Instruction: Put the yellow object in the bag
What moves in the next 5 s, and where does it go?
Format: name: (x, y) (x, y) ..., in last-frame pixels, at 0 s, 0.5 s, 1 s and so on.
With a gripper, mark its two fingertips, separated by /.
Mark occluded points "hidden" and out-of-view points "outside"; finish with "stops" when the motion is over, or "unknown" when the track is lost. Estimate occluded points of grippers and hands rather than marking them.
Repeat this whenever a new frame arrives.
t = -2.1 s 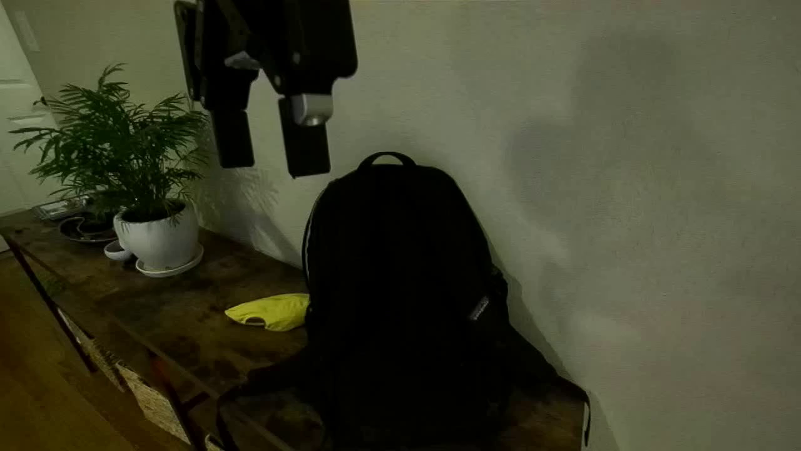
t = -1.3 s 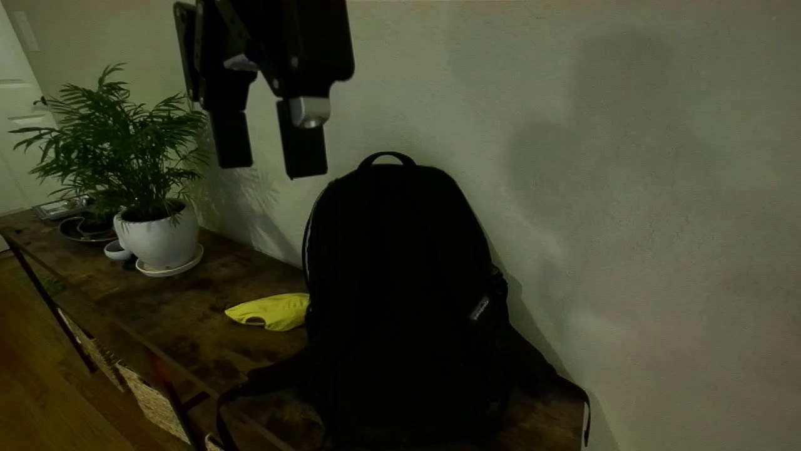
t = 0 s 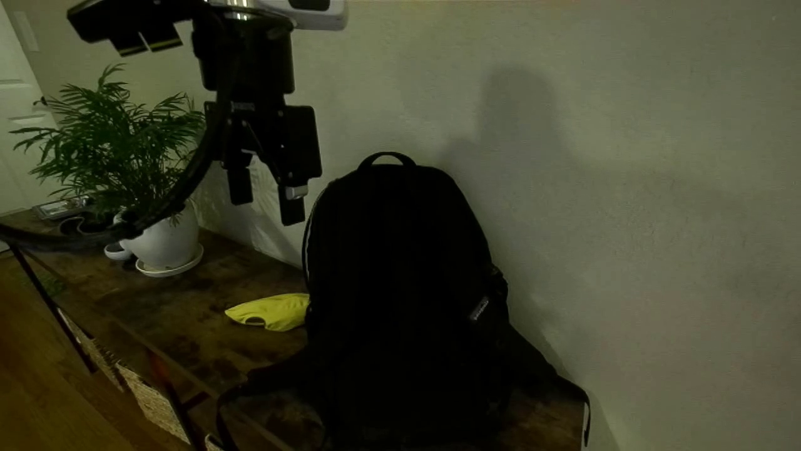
gripper: (293, 222)/(247, 204) (284, 235)/(250, 216) (265, 260)/(247, 237) (270, 261)/(253, 239) (269, 266)/(254, 242) (283, 279)/(275, 249) (280, 283)/(274, 255) (278, 289)/(273, 263) (284, 301)/(281, 275) (285, 303)/(282, 278) (280, 317)/(278, 292)

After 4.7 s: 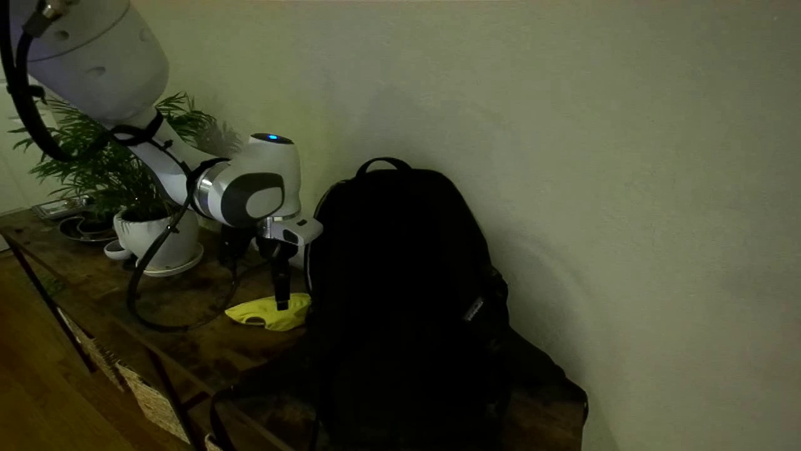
yellow banana-shaped pouch: (275, 312) (275, 312) (275, 312) (275, 312) (275, 312) (275, 311) (272, 307) (261, 296) (234, 269) (227, 243) (244, 234)
gripper: (283, 307)/(281, 282) (280, 319)/(277, 294) (280, 322)/(276, 299) (280, 324)/(276, 300) (279, 327)/(275, 304) (279, 322)/(276, 306) (279, 315)/(277, 307) (267, 298)/(264, 292) (242, 271)/(239, 265) (235, 245)/(232, 239) (240, 226)/(237, 220)

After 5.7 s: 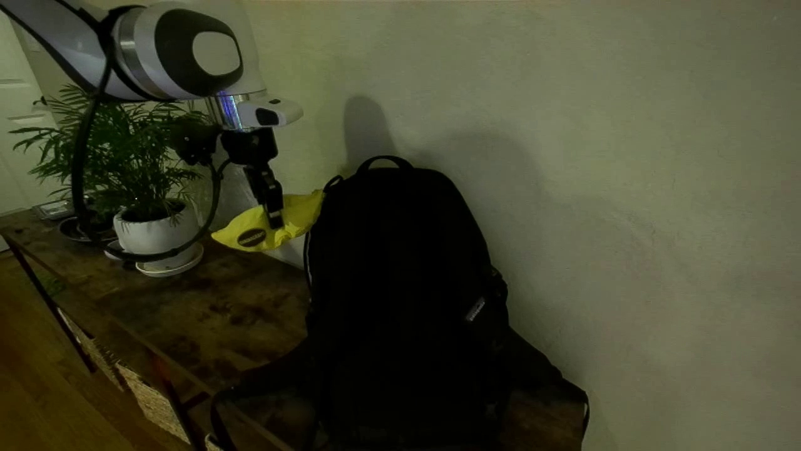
yellow banana-shaped pouch: (270, 223) (284, 219) (300, 222) (310, 226) (308, 236) (318, 239) (341, 239) (358, 239) (368, 240) (378, 242) (391, 252)
black backpack: (404, 318) (410, 318) (415, 321) (420, 323) (423, 324) (424, 324) (429, 325) (436, 326) (438, 328) (441, 329) (449, 332)
gripper: (278, 226)/(274, 221) (292, 221)/(287, 217) (302, 223)/(298, 218) (322, 229)/(318, 224) (311, 239)/(308, 233) (321, 241)/(318, 236) (347, 241)/(344, 236) (362, 234)/(357, 231) (366, 234)/(359, 234) (378, 236)/(371, 238) (393, 245)/(387, 248)

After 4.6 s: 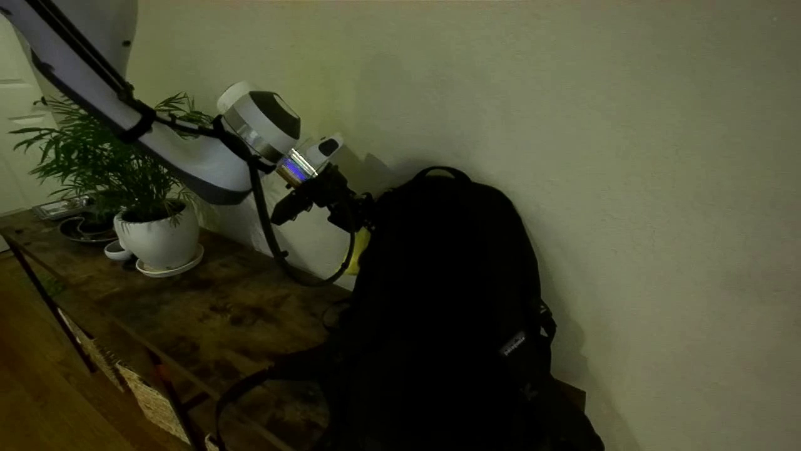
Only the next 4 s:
yellow banana-shaped pouch: (380, 242) (393, 254) (396, 262) (394, 266) hidden hidden hidden hidden hidden
gripper: (382, 237)/(375, 240) (395, 246)/(389, 249) (402, 240)/(386, 251) (399, 235)/(380, 252) (403, 217)/(384, 240) (376, 219)/(352, 234) (337, 204)/(309, 207) (300, 191)/(272, 185) (280, 192)/(253, 183)

